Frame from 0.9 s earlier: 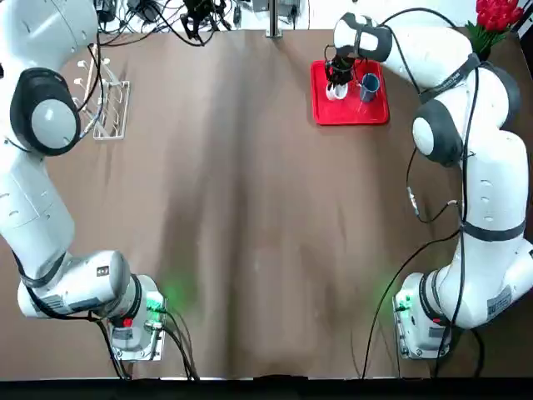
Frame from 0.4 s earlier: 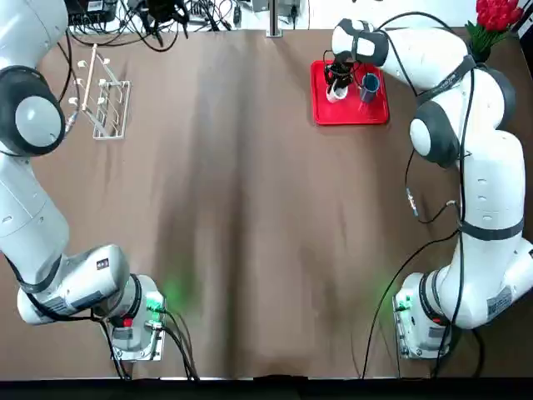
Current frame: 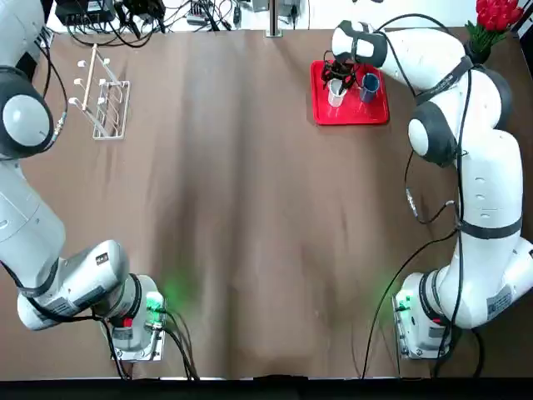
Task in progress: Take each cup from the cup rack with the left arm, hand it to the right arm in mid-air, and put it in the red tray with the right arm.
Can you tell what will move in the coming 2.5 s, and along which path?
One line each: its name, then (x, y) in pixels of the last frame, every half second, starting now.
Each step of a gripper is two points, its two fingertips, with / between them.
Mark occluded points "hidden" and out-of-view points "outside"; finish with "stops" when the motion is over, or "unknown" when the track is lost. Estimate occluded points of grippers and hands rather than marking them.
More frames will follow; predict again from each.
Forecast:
right gripper: (324, 88)/(340, 94) (321, 69)/(341, 79) (328, 53)/(349, 62) (378, 24)/(403, 28) (430, 9)/(459, 9) (437, 7)/(466, 6)

